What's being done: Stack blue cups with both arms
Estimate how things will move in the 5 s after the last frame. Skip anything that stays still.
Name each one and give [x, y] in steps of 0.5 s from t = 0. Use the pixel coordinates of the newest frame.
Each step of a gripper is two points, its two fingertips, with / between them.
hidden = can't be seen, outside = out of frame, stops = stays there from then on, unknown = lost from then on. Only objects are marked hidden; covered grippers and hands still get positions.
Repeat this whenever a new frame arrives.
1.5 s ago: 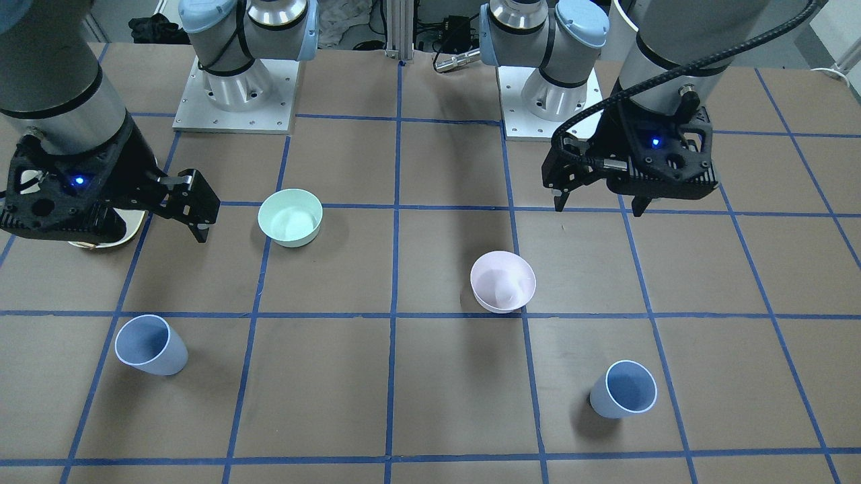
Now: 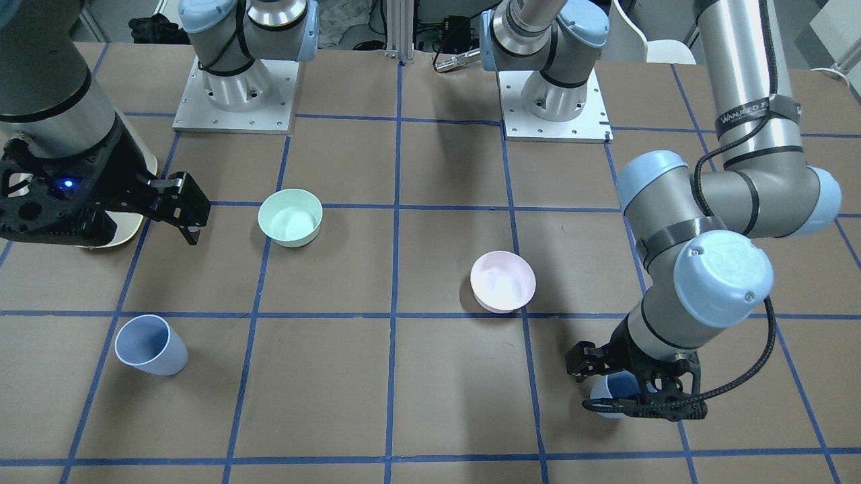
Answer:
blue cup: [619, 391] [611, 393] [573, 386] [515, 362] [437, 320] [402, 301] stops
blue cup: [151, 346] [151, 346] [151, 346] [151, 346] [151, 346] [152, 346] [154, 346] [180, 338] [255, 317] [329, 295] [387, 280]
robot's left gripper: [637, 380]/[579, 378] [615, 396]/[587, 395] [587, 397]/[584, 397] [470, 358]/[467, 358] [388, 312]/[385, 312] [383, 308]/[381, 308] [389, 308]/[370, 309] [414, 275]/[355, 277] [506, 232]/[441, 232] [582, 193]/[517, 198] [594, 186]/[529, 192]
robot's right gripper: [194, 238]/[117, 234] [165, 245]/[88, 239] [105, 290]/[32, 281] [104, 337]/[39, 330] [128, 347]/[66, 344] [151, 341]/[95, 339] [150, 343]/[123, 343] [127, 342]/[124, 342] [168, 312]/[165, 312] [301, 282]/[298, 281] [368, 270]/[366, 270]

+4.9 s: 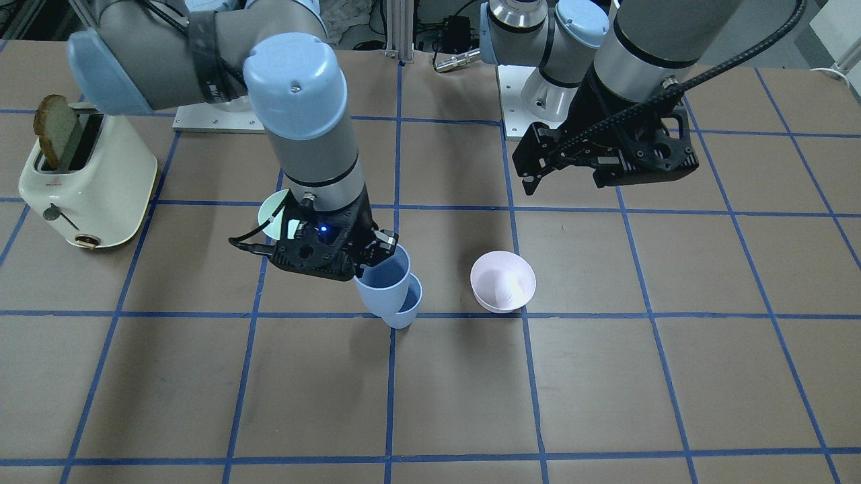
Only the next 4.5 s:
blue cup: [383, 280] [395, 281] stops
robot's right gripper: [356, 271]/[354, 270] [378, 270]/[375, 269] [379, 273]/[376, 273] [382, 280]/[364, 277] [325, 294]/[261, 288] [250, 239]/[179, 234] [227, 219]/[156, 216] [211, 221]/[138, 219] stops

